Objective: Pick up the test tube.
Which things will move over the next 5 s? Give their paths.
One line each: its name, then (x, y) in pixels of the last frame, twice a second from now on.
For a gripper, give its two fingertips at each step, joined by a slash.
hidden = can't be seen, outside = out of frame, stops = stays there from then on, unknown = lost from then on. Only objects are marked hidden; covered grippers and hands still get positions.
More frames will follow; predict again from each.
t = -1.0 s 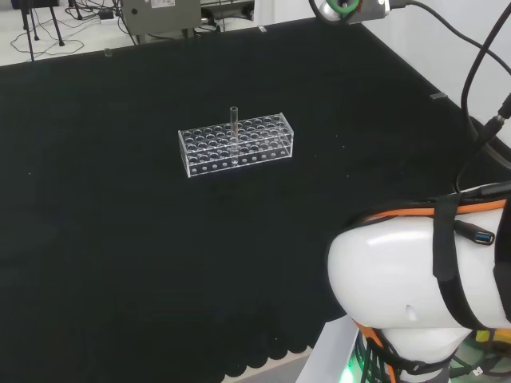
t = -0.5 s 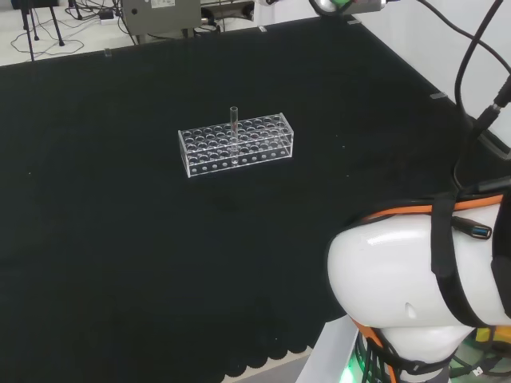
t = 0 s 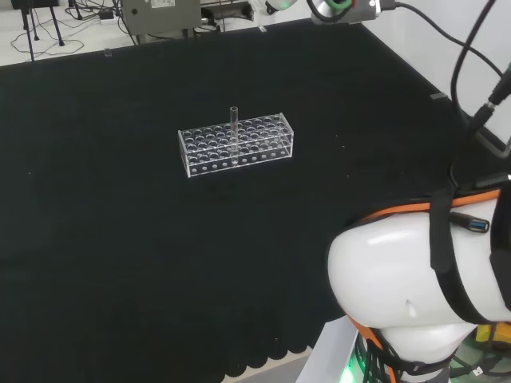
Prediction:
robot gripper: (257, 10)/(259, 0) (245, 25)/(248, 6) (236, 32)/(240, 13) (230, 46)/(236, 27) (227, 64)/(233, 43) (227, 79)/(233, 58) (230, 95)/(234, 73) (232, 107)/(236, 85) (228, 118)/(232, 96) (227, 127)/(231, 105) (229, 128)/(230, 110)

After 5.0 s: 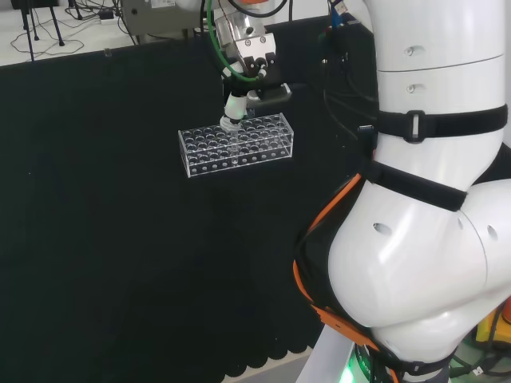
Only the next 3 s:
clear glass test tube: (234, 136) (233, 134) (232, 133) (232, 129) (233, 121) (233, 111) (233, 102)
robot gripper: (229, 128)/(230, 110) (230, 123)/(229, 111) (231, 118)/(228, 112) (232, 115)/(229, 108) (235, 109)/(231, 101) (236, 101)/(232, 93) (236, 93)/(232, 85)

